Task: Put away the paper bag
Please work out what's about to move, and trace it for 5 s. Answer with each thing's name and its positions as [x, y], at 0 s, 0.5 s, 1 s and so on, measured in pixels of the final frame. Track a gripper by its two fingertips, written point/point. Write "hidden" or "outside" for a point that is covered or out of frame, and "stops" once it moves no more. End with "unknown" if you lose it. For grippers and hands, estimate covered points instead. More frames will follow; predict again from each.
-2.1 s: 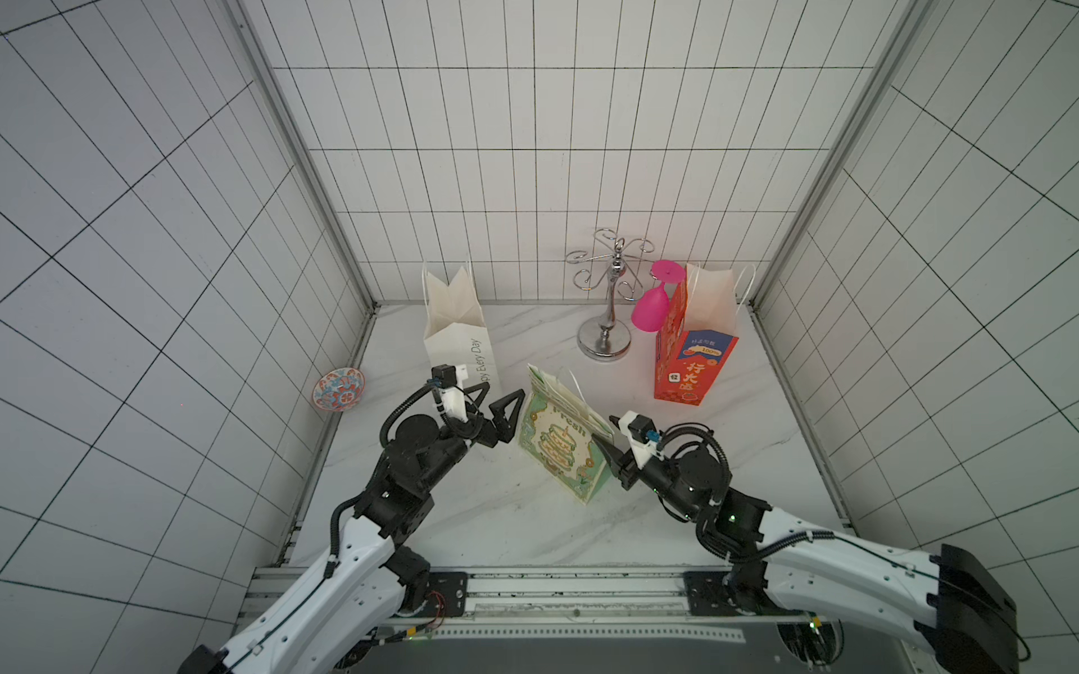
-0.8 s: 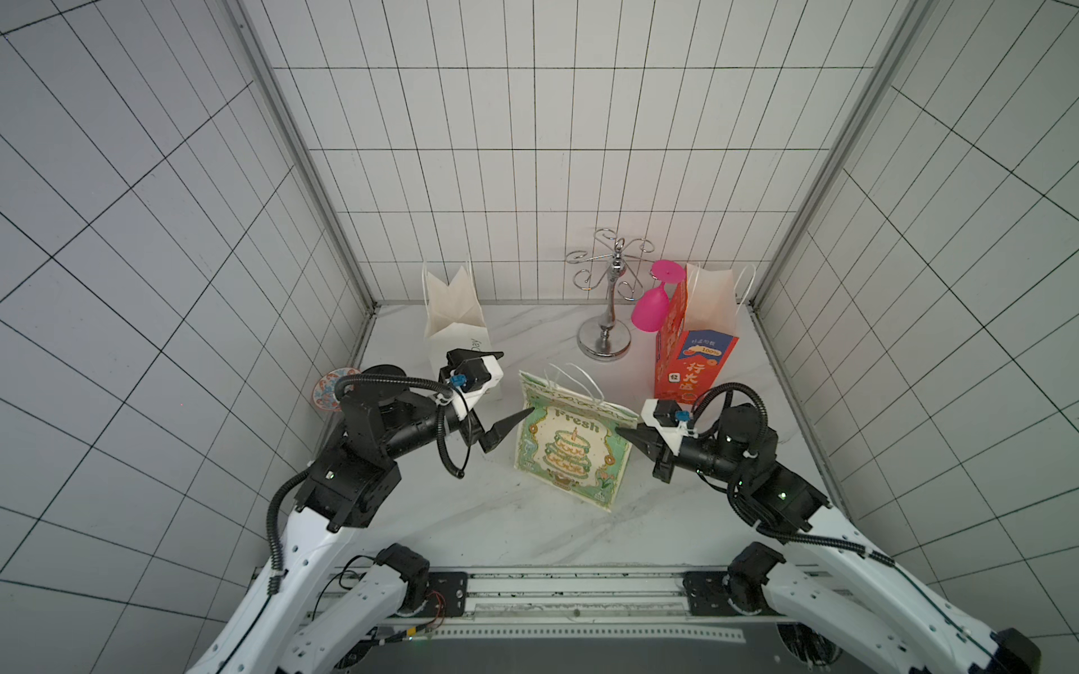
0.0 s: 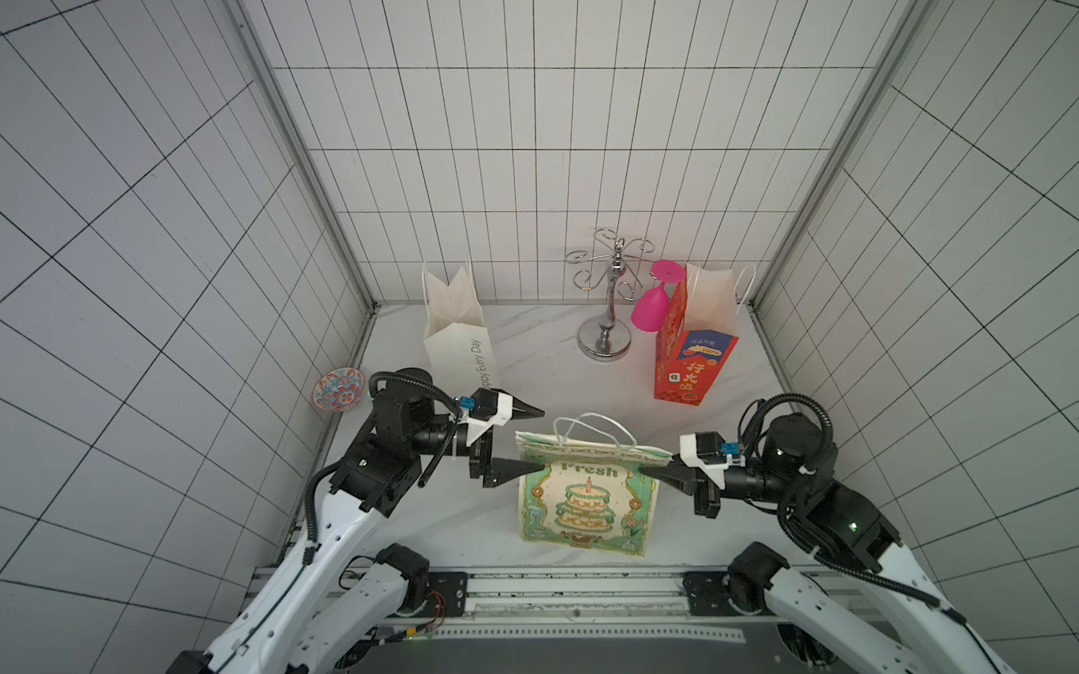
green Fresh paper bag: [592, 490] [577, 470] [580, 463] [580, 460] [582, 449] [584, 435] [586, 421] [587, 410] [588, 394] [580, 383] [578, 381]
left gripper: [545, 467]/[545, 413] [546, 430]/[545, 426] [544, 430]/[542, 426] [543, 427]/[541, 424] [548, 424]/[539, 410] [554, 421]/[535, 392] [561, 418]/[531, 374] [591, 459]/[561, 412] [612, 476]/[577, 430] [610, 441]/[566, 406] [601, 424]/[566, 398]
right gripper: [639, 468]/[641, 465] [622, 448]/[625, 443] [622, 466]/[636, 429] [622, 462]/[631, 442] [620, 443]/[625, 438] [617, 425]/[622, 421] [614, 407]/[619, 404] [610, 397]/[616, 393] [610, 380]/[615, 378] [605, 374]/[610, 372] [604, 370]/[609, 368]

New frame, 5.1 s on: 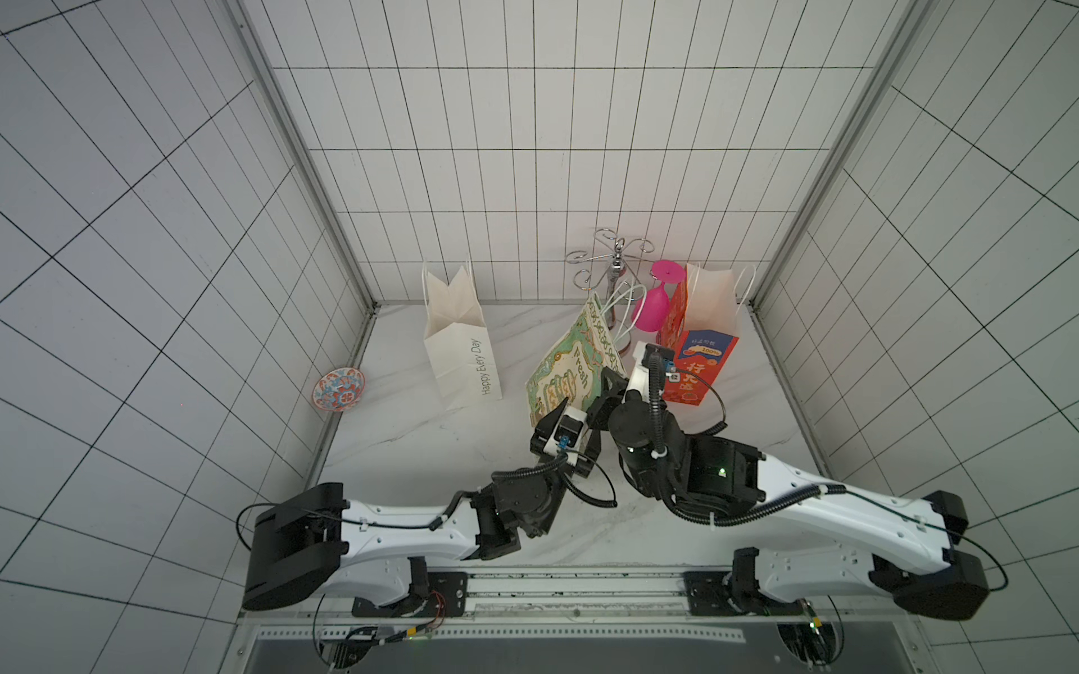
green Fresh paper bag: [578, 381] [577, 382] [565, 369] [558, 361] [566, 370] [573, 379] [591, 395] [587, 398] [574, 421] stops
left gripper: [599, 421]/[566, 398] [588, 404]/[580, 398] [557, 384]/[550, 381] [531, 368]/[526, 368] [531, 374]/[527, 372] [531, 379]/[528, 376] [545, 396]/[543, 392] [547, 402]/[545, 397] [555, 403]/[554, 398] [550, 411]/[548, 407] [550, 416]/[549, 413]
right gripper: [604, 369]/[609, 367] [605, 369]/[610, 367] [636, 364]/[665, 354] [658, 364]/[703, 347] [644, 384]/[677, 362] [631, 403]/[651, 377] [625, 409]/[645, 386] [622, 413]/[628, 410] [612, 437]/[617, 433] [618, 438]/[623, 434] [621, 438]/[633, 421]

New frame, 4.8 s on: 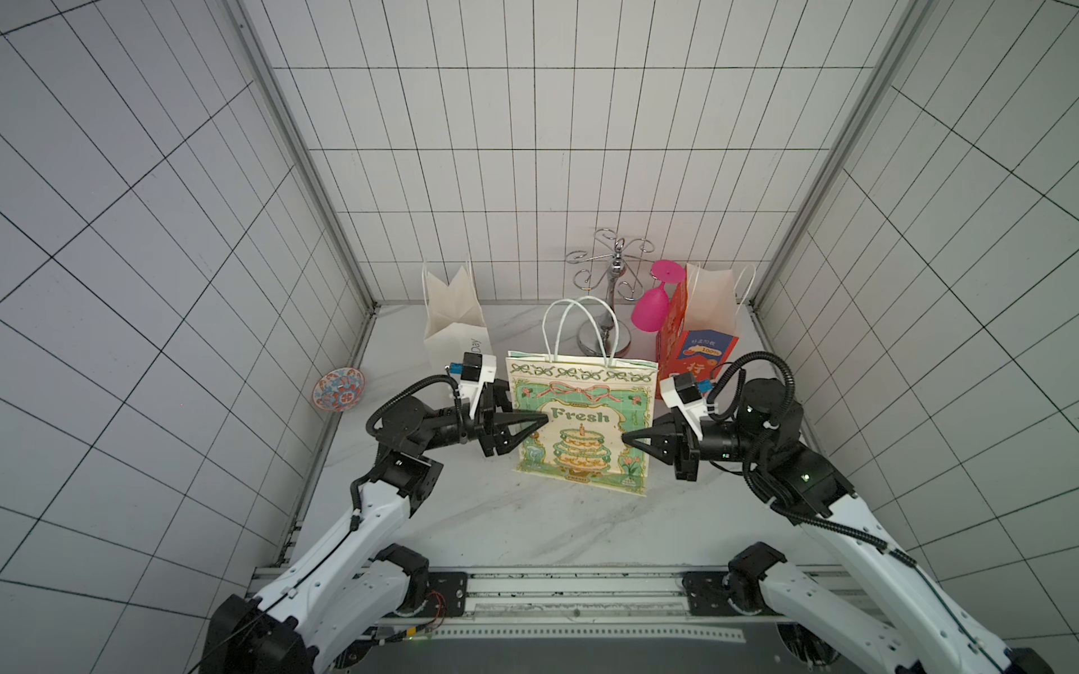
green Fresh paper bag: [582, 420] [582, 418] [586, 426] [587, 429] [585, 427] [568, 382] [585, 421] [585, 416] [597, 391] [592, 390] [586, 400]
left gripper: [550, 418]/[548, 415] [552, 416]/[550, 413] [553, 423]/[551, 420] [553, 425]/[551, 421] [552, 423]/[550, 420] [536, 391]/[533, 388] [548, 423]/[546, 420] [550, 418]/[548, 415] [544, 450]/[532, 411] [546, 451]/[539, 428] [550, 442]/[548, 439]
right gripper: [622, 438]/[625, 435] [621, 433]/[641, 405] [626, 406]/[641, 390] [634, 406]/[653, 381] [640, 431]/[656, 393] [647, 467]/[663, 426] [627, 480]/[641, 447] [627, 462]/[631, 458] [631, 450]/[634, 446] [628, 454]/[632, 451] [622, 455]/[627, 452]

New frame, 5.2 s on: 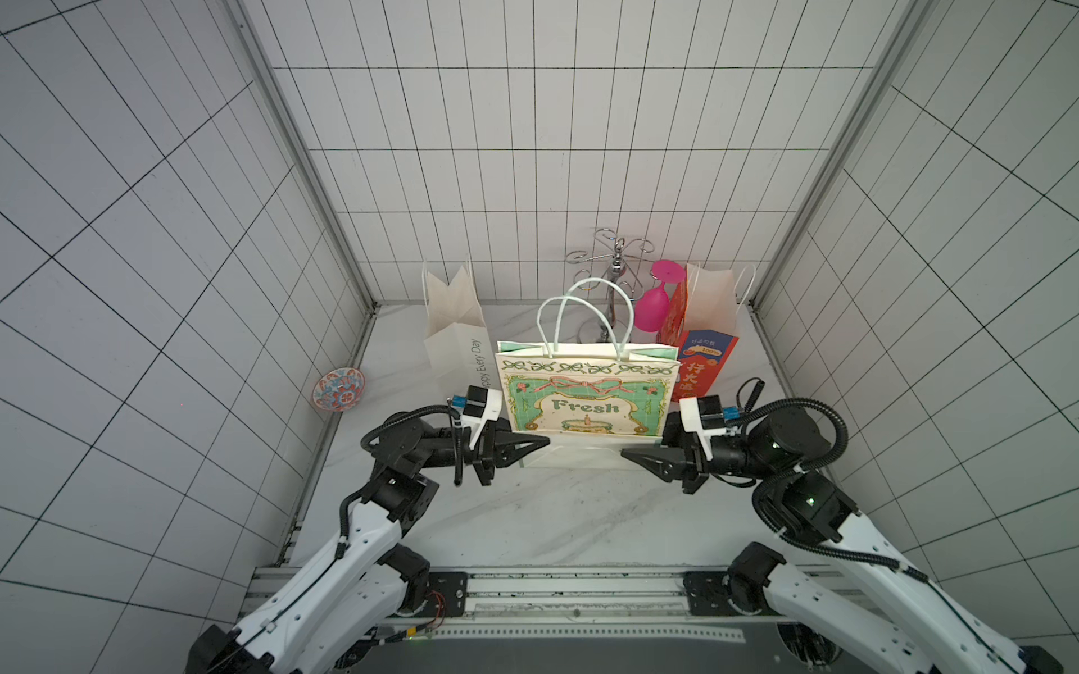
green Fresh paper bag: [587, 403] [589, 415] [591, 418] [592, 419] [591, 417] [589, 412] [597, 425] [600, 425] [598, 432] [592, 445] [588, 446]
left gripper: [550, 441]/[548, 438] [551, 443]/[550, 440] [551, 445]/[550, 441] [551, 446]/[550, 442] [551, 449]/[549, 446] [550, 455]/[548, 452] [554, 458]/[553, 455] [554, 453]/[552, 450] [551, 444]/[549, 440] [547, 428]/[545, 424] [528, 404]/[523, 401]
right gripper: [620, 452]/[625, 448] [626, 433]/[636, 427] [630, 423]/[654, 405] [630, 419]/[662, 390] [635, 429]/[666, 393] [643, 458]/[672, 404] [628, 463]/[647, 444] [631, 463]/[641, 454] [630, 465]/[635, 461] [627, 469]/[630, 465] [615, 466]/[619, 463]

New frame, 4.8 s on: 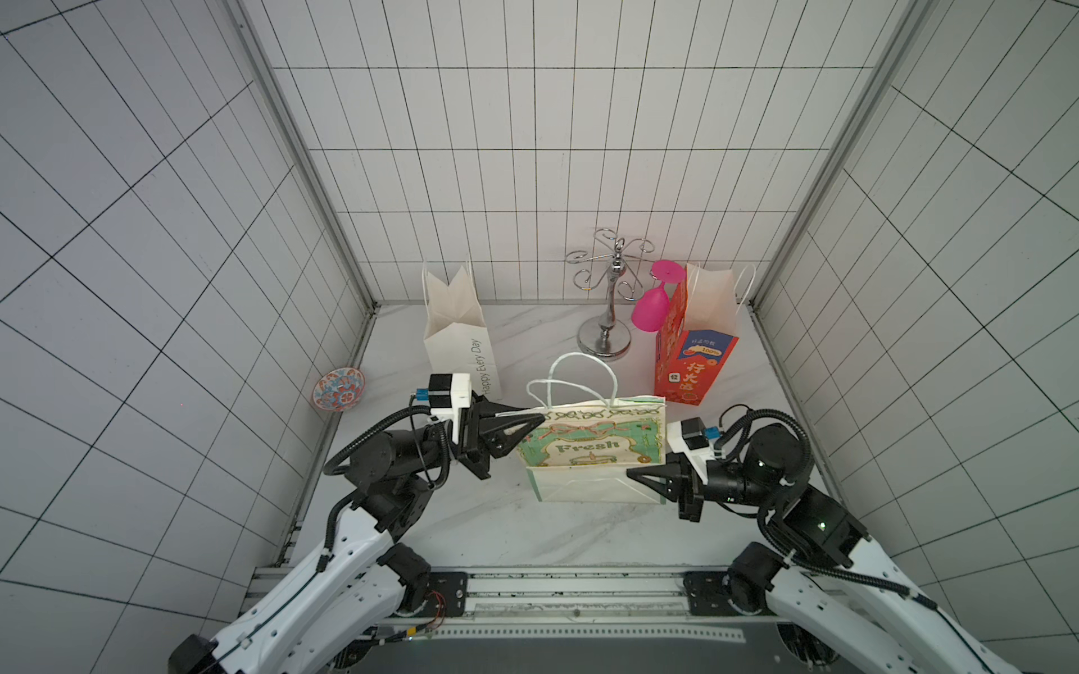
green Fresh paper bag: [592, 448] [581, 443] [573, 426] [582, 441] stops
red paper bag: [695, 337] [695, 337] [695, 337] [695, 337] [695, 337] [695, 337] [695, 337] [695, 337] [697, 336] [709, 348] [664, 380]
left gripper: [546, 418]/[543, 413] [500, 383]/[494, 383] [472, 362]/[465, 366] [480, 369]/[474, 371] [487, 372]/[480, 372] [497, 375]/[466, 368] stops
right gripper: [625, 472]/[629, 468] [600, 457]/[604, 454] [588, 440]/[592, 436] [602, 457]/[605, 453] [620, 441]/[625, 431] [665, 376]/[671, 363] [678, 332]/[684, 318] [673, 313]/[678, 301] [674, 311]/[679, 303] [694, 333]/[698, 327] [675, 382]/[678, 376]

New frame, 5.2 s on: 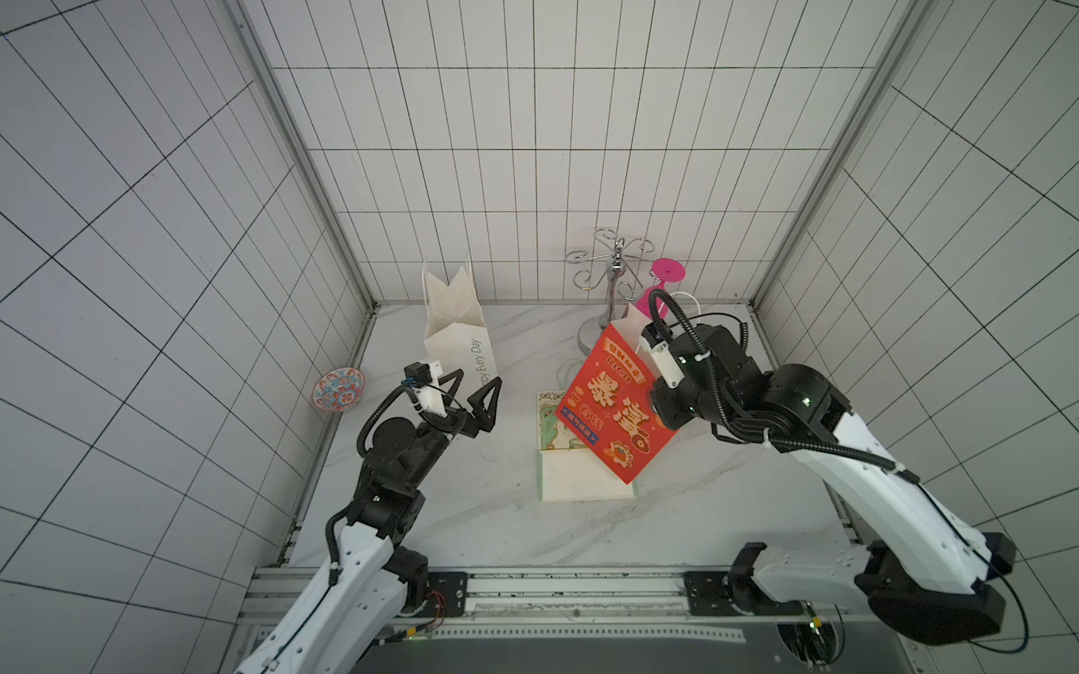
red paper bag: [629, 396] [605, 431] [607, 438] [602, 440] [605, 445] [607, 450] [609, 450] [609, 458] stops
left gripper: [501, 377]/[464, 369] [496, 382]/[455, 372] [541, 435]/[514, 391] [566, 457]/[558, 403] [561, 455]/[551, 408] [573, 473]/[565, 428] [572, 472]/[561, 430] [566, 463]/[560, 438] stops
right gripper: [654, 404]/[658, 399] [625, 462]/[629, 457] [646, 490]/[649, 484] [654, 497]/[658, 490] [654, 500]/[658, 494] [651, 505]/[654, 499] [652, 507]/[656, 500] [658, 512]/[661, 505] [630, 496]/[634, 488] [602, 480]/[608, 471] [580, 467]/[587, 457]

